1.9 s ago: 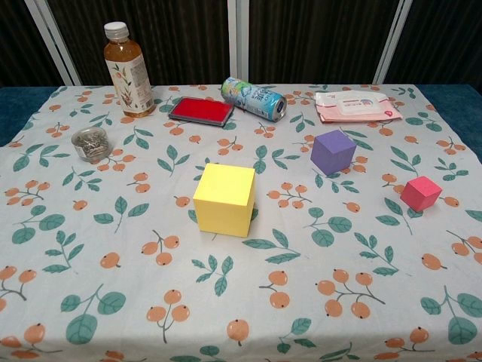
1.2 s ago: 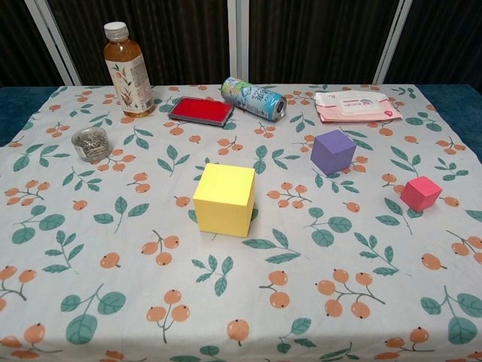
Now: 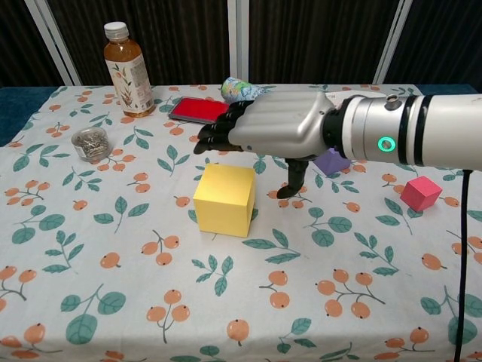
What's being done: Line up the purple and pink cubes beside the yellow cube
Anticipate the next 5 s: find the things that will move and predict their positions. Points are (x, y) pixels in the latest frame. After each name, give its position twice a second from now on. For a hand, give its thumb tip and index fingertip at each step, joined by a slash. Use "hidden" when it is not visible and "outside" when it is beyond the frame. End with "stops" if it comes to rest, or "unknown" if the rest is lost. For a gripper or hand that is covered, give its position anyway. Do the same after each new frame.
yellow cube: (225, 199) (222, 199) (255, 173) (278, 160) (280, 171) (280, 171) (277, 176) (278, 183) stops
silver and black robot hand: (279, 195)/(197, 151) (253, 200)/(186, 171) (279, 176)/(231, 145) (298, 162)/(261, 122) (305, 165)/(264, 112) (336, 178)/(293, 124) (331, 203)/(287, 146) (338, 207)/(293, 148) (350, 178)/(308, 128) (355, 160)/(320, 122) (348, 162)/(326, 135)

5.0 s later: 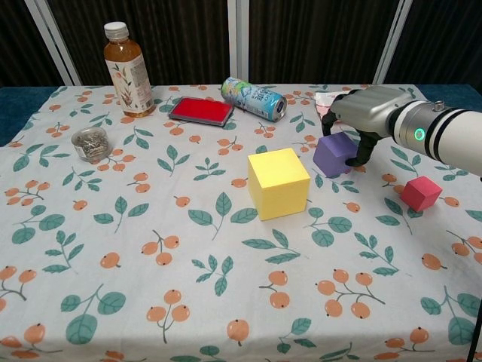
purple cube: (335, 155) (346, 157) (334, 168) (326, 175) (322, 177) (318, 178) stops
silver and black robot hand: (348, 162)/(327, 136) (358, 164)/(337, 136) (346, 175)/(325, 146) (338, 183)/(316, 154) (333, 184)/(312, 155) (328, 185)/(308, 155) (326, 185)/(305, 157) (331, 178)/(308, 150) (403, 172)/(373, 142) (443, 196)/(410, 164) (439, 200)/(414, 174)

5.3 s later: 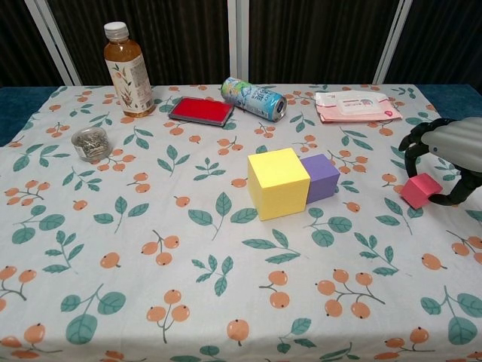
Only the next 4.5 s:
purple cube: (318, 179) (318, 179) (318, 179) (317, 179) (313, 180) (310, 180) stops
pink cube: (420, 190) (382, 168) (346, 169) (339, 172) (334, 173) (331, 174) (330, 174) (330, 174) (327, 175) (325, 176)
silver and black robot hand: (431, 198)/(413, 176) (390, 174)/(374, 152) (352, 174)/(338, 154) (345, 177)/(331, 156) (342, 179)/(327, 158) (339, 178)/(323, 157) (349, 178)/(328, 154) (368, 182)/(346, 161) (357, 186)/(337, 164) (382, 161)/(360, 133)

